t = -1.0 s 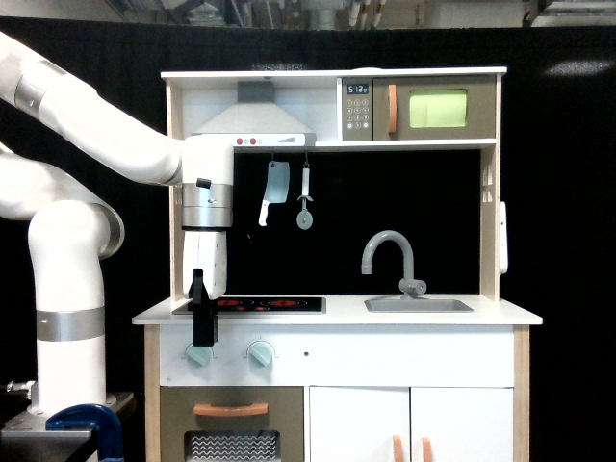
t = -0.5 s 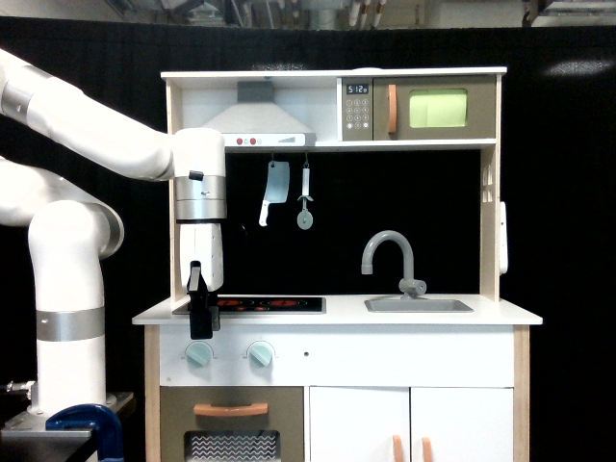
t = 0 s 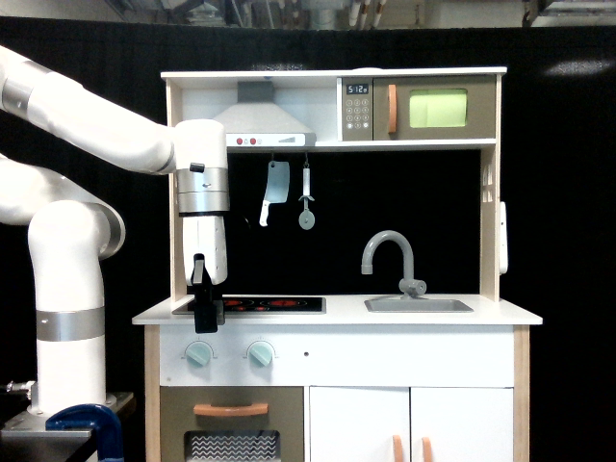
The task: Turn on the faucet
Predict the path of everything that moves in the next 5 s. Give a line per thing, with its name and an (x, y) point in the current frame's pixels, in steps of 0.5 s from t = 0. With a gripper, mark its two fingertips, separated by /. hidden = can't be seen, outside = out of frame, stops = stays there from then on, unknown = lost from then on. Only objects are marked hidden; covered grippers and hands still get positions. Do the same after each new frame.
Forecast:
gripper: (218, 319)/(207, 328) (236, 296)/(248, 303) (255, 279)/(295, 286) (256, 272)/(305, 279) (260, 269)/(309, 273) (260, 267)/(308, 268) (257, 262)/(306, 263) (260, 256)/(308, 256) (273, 251)/(319, 251) (288, 251)/(332, 251) (300, 252)/(342, 252)

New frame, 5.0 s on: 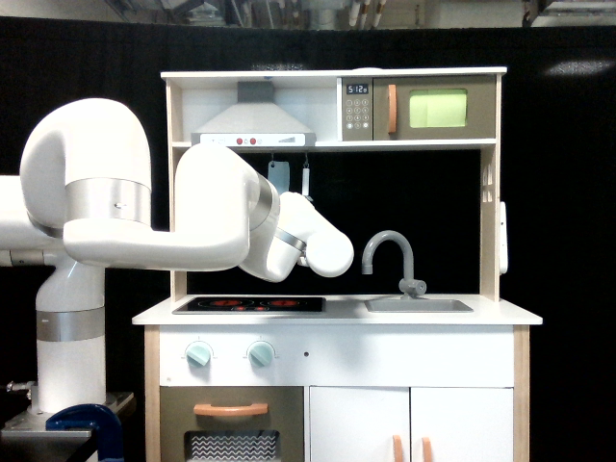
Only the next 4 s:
gray curved toy faucet: (394, 263) (394, 263) (394, 263) (399, 263) (405, 263) (415, 263) stops
gripper: (300, 252)/(342, 252) (309, 254)/(351, 254) (319, 256)/(361, 256) (332, 259)/(375, 259) (352, 257)/(396, 257) (367, 258)/(412, 258) (368, 258)/(414, 258) (349, 259)/(396, 260) (320, 263)/(371, 263)

